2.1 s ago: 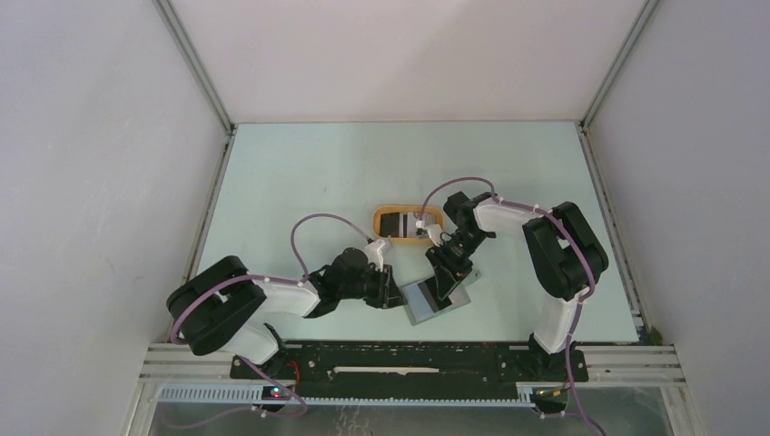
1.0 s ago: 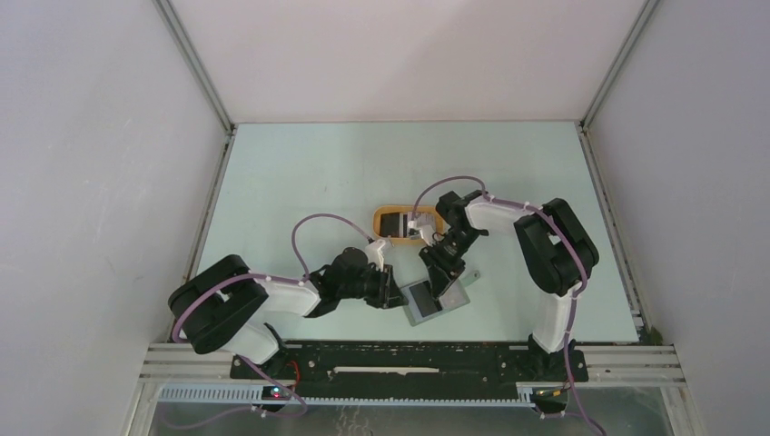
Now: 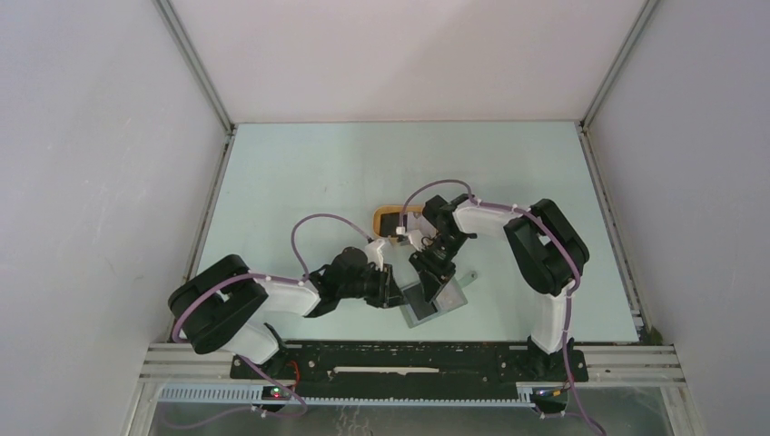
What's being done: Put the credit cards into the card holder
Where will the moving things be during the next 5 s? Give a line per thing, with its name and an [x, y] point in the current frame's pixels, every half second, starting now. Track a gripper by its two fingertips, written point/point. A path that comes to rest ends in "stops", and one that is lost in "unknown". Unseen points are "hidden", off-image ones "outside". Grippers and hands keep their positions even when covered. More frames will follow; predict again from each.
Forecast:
robot's left gripper: [403, 298]/[407, 300] [394, 281]/[399, 283] [370, 259]/[389, 265] [379, 281]/[387, 282] [388, 290]/[391, 290] [398, 297]/[402, 296] [406, 295]/[410, 294] stops

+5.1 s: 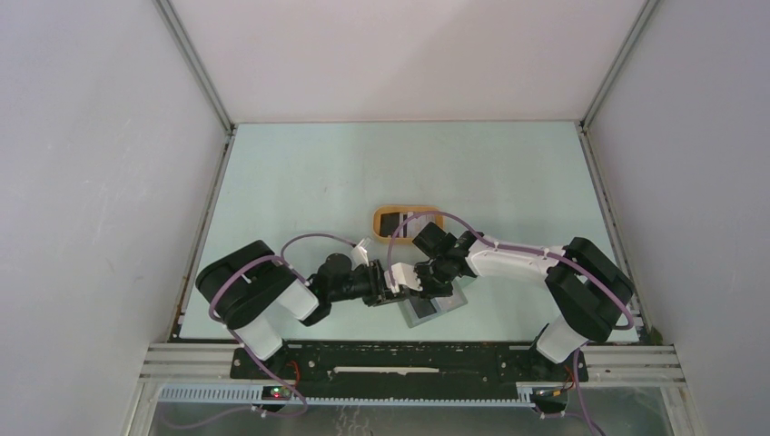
black credit card: [420, 301] [420, 301] [421, 300] [429, 296] [440, 290] stops
robot's left gripper: [405, 295]/[409, 293] [407, 293]/[411, 292] [408, 293]/[412, 291] [412, 289]/[416, 287] [429, 277]/[433, 275] [426, 273]/[432, 272] [377, 224]/[393, 223] [386, 216]/[400, 214] [385, 217]/[399, 215] [371, 209]/[388, 206] [372, 223]/[384, 221]
robot's right gripper: [427, 299]/[427, 299] [427, 299]/[427, 299] [427, 297]/[427, 297] [439, 280]/[439, 277] [452, 254]/[452, 252] [455, 234]/[456, 231] [434, 220]/[435, 219] [419, 212]/[424, 211] [407, 219]/[412, 220] [396, 219]/[403, 220] [391, 220]/[401, 222]

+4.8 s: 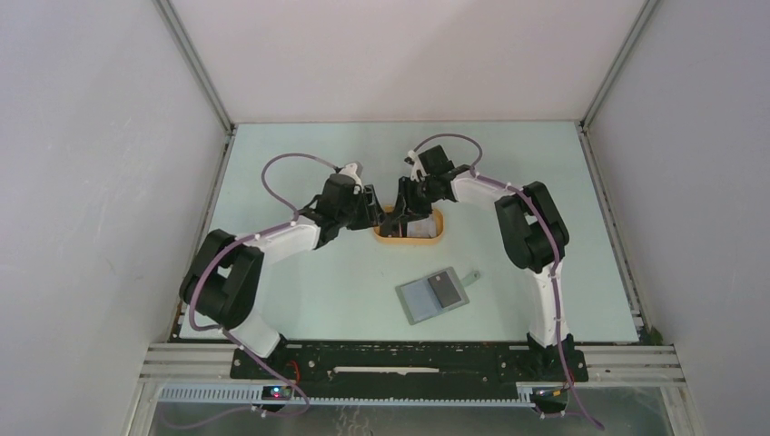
robot's right gripper: [392, 221]/[401, 222] [391, 220]/[399, 222] [390, 220]/[396, 223] [387, 221]/[394, 224] [388, 225]/[394, 228] [391, 223]/[397, 226] [397, 219]/[402, 222] [402, 219]/[405, 221] [408, 216]/[408, 216] [418, 209]/[418, 209] [429, 226]/[429, 226]

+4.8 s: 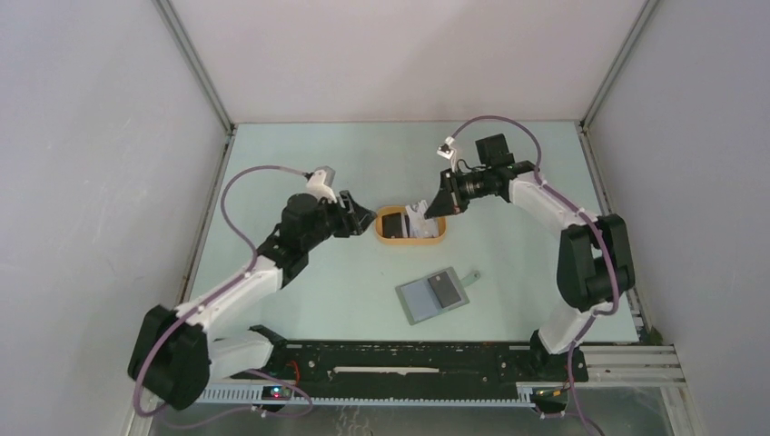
white patterned credit card: [419, 217] [431, 257] [434, 272] [434, 273] [434, 273] [435, 274] [434, 278] [424, 289] stops
robot's left gripper: [361, 214]/[375, 214] [383, 246]/[393, 262] [413, 272]/[421, 291] [427, 272]/[430, 281] [429, 276]/[430, 281] [429, 270]/[430, 276] [429, 271]/[429, 271] [412, 284]/[412, 284] [406, 287]/[406, 287] [409, 283]/[409, 283] [413, 282]/[413, 282]
robot's right gripper: [425, 216]/[425, 216] [438, 253]/[438, 253] [441, 269]/[441, 269] [440, 269]/[440, 269] [439, 269]/[439, 269] [439, 271]/[439, 271] [439, 272]/[439, 272] [451, 272]/[448, 253] [447, 272]/[448, 265] [446, 287]/[446, 286] [448, 289]/[448, 288]

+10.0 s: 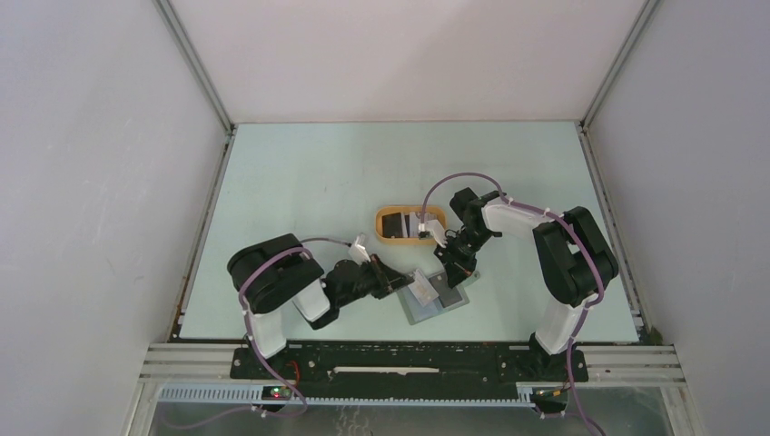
white patterned credit card: [421, 288] [423, 288] [428, 289] [430, 292] [432, 295] [434, 295] [435, 296] [437, 296] [439, 297] stops
robot's left gripper: [412, 277]/[412, 277] [415, 278]/[415, 278] [419, 279]/[419, 279] [419, 284]/[419, 284] [423, 286]/[423, 286] [424, 286]/[424, 286] [425, 287]/[425, 287] [428, 287]/[428, 287] [432, 285]/[432, 285] stops
robot's right gripper: [449, 287]/[449, 287] [449, 287]/[449, 287] [449, 287]/[449, 287] [449, 287]/[449, 287] [449, 287]/[449, 287] [449, 287]/[449, 287] [449, 286]/[449, 286] [450, 284]/[450, 284] [446, 282]/[446, 282] [435, 300]/[435, 300] [420, 308]/[420, 308]

